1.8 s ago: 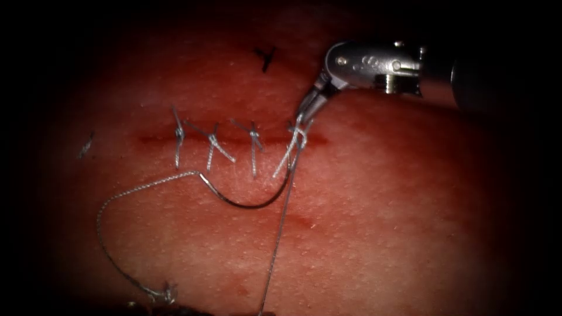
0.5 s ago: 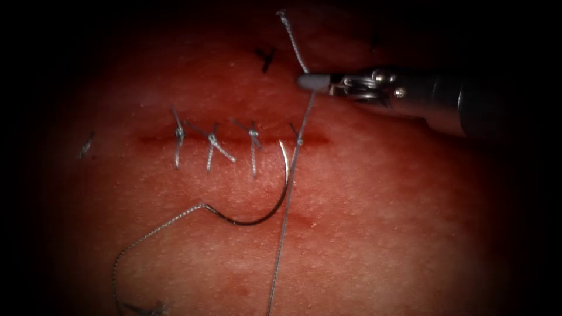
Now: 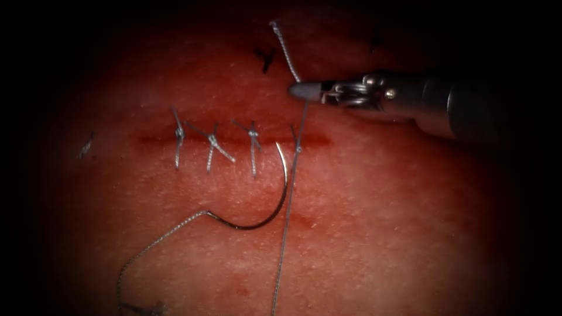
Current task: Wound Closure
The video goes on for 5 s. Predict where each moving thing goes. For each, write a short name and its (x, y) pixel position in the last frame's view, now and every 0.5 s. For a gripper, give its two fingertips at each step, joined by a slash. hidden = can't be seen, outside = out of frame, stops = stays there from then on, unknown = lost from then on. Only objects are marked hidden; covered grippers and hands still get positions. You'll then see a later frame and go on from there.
curved suture needle: (262, 205) (259, 209) (252, 190) (240, 163) (229, 138) (228, 125) (237, 135) (236, 143) (235, 153) stops
long braided suture thread: (233, 206) (231, 212) (220, 193) (234, 128) (273, 90) (278, 83) (272, 98) (259, 104) (243, 112) (235, 111) (237, 104)
short frayed suture tail: (289, 59) (306, 77) (313, 55) (315, 56) stops
left gripper: outside outside (290, 284)/(286, 300) (299, 151)/(297, 168) (289, 57)/(288, 70) (293, 48)/(292, 58) (290, 81)/(289, 89) (292, 104)/(292, 112) (292, 127)/(292, 134) (293, 127)/(293, 134) (295, 121)/(295, 128)
right gripper: (288, 89)/(288, 92) (294, 75)/(294, 79) (334, 63)/(321, 85) (348, 73)/(333, 101) (327, 87)/(311, 116) (275, 106)/(269, 119) (267, 110)/(264, 118) (270, 93)/(265, 100) (277, 76)/(270, 84) (325, 58)/(284, 75) (328, 58)/(289, 71)

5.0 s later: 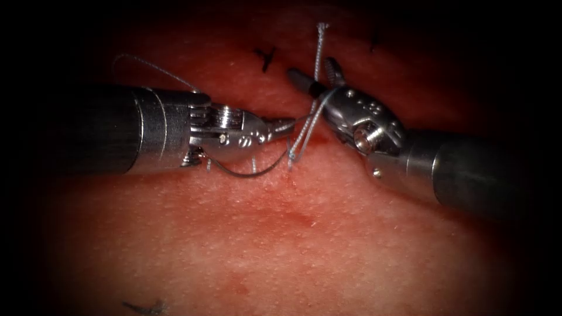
curved suture needle: (234, 157) (234, 157) (232, 153) (227, 146) (224, 142) (235, 128) (266, 92) (264, 91) (261, 90) (256, 96) (253, 98)
long braided suture thread: (237, 104) (237, 104) (233, 103) (226, 88) (221, 73) (222, 69) (228, 70) (230, 74) (227, 72) (221, 79) (222, 84)
short frayed suture tail: (319, 58) (315, 61) (299, 71) (296, 86) (294, 114) (295, 142) (299, 162) (288, 188) (279, 187) (269, 210) (273, 219)
left gripper: (295, 121)/(295, 128) (293, 122)/(293, 130) (274, 111)/(274, 120) (255, 71)/(254, 79) (245, 27)/(244, 34) (244, 8)/(243, 15) outside outside outside outside outside
right gripper: (328, 58)/(289, 71) (328, 57)/(292, 68) (299, 74)/(285, 80) (292, 93)/(286, 97) (289, 120)/(284, 125) (290, 149)/(285, 154) (294, 172)/(289, 178) (288, 189)/(284, 197) (281, 186)/(277, 195) (271, 207)/(267, 216) (278, 214)/(269, 227)

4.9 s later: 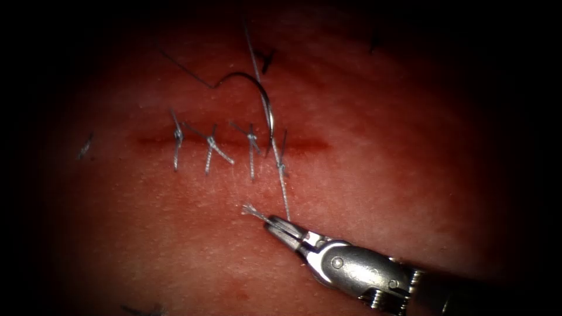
curved suture needle: (256, 98) (243, 95) (232, 93) (225, 94) (223, 97) (223, 97) (226, 99) (224, 100) (223, 100) (214, 109) (211, 114)
long braided suture thread: (220, 83) (232, 87) (236, 92) (226, 97) (222, 98) (220, 98) (246, 66) (220, 60) (193, 54) (146, 141) (105, 175)
short frayed suture tail: (267, 219) (296, 219) (308, 219) stops
left gripper: outside outside outside outside outside outside outside outside outside (141, 45)/(160, 158) (108, 142)/(106, 250)
right gripper: (270, 217)/(265, 225) (311, 201)/(283, 238) (316, 149)/(280, 193) (297, 93)/(263, 129) (273, 79)/(241, 111) (268, 73)/(235, 107) (248, 90)/(241, 98) (326, 99)/(308, 122) (404, 109)/(374, 145) (397, 135)/(368, 170) (390, 153)/(361, 188)

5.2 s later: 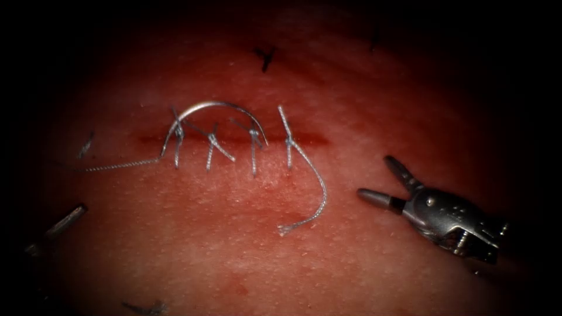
curved suture needle: (212, 114) (194, 107) (177, 99) (200, 101) (208, 103) (212, 104) (209, 108) stops
long braided suture thread: (90, 174) (98, 208) (105, 241) (159, 205) (174, 178) (183, 162) (186, 162) (198, 143) (195, 142) stops
short frayed suture tail: (308, 219) (308, 219) (308, 219) (308, 219) (308, 219) (308, 219) (313, 215) (295, 190) (277, 190) (273, 190) (269, 190)
left gripper: (85, 207)/(70, 311) (91, 238)/(64, 313) (97, 269)/(57, 315) (233, 154)/(269, 267) (263, 188)/(285, 266) (278, 200)/(291, 253) (292, 219)/(292, 227) (274, 191)/(275, 201) (264, 191)/(265, 200) (260, 192)/(260, 202) (257, 192)/(258, 203)
right gripper: (387, 158)/(358, 193) (387, 160)/(358, 195) (387, 162)/(358, 197) (387, 163)/(357, 200) (383, 173)/(353, 211) (379, 177)/(349, 216) (371, 178)/(341, 218) (329, 162)/(308, 209) (301, 136)/(279, 180) (275, 114)/(253, 159) (266, 110)/(244, 155)

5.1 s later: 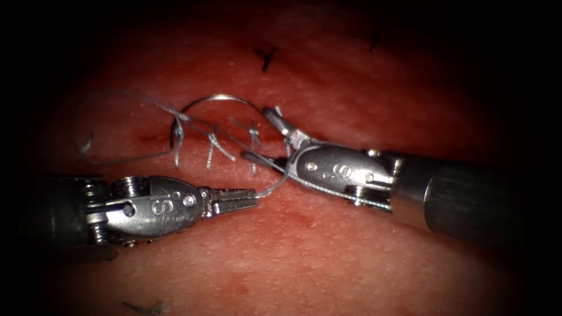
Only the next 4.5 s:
long braided suture thread: (193, 141) (193, 138) (198, 124) (198, 119) (198, 116) (198, 115) (198, 113) stops
short frayed suture tail: (269, 190) (267, 200) (215, 222) (158, 219) (112, 223) (113, 223) (117, 220) stops
left gripper: (256, 192)/(257, 203) (241, 205)/(242, 215) (181, 232)/(180, 268) (126, 232)/(123, 299) (78, 233)/(76, 279) (83, 231)/(74, 279) outside outside outside (224, 125)/(230, 183)
right gripper: (265, 110)/(243, 154) (250, 127)/(242, 142) (323, 124)/(296, 171) (367, 119)/(338, 167) (378, 109)/(348, 158) (373, 108)/(341, 158) (366, 113)/(335, 163) (364, 117)/(336, 170) (361, 121)/(339, 178) (359, 123)/(341, 183)

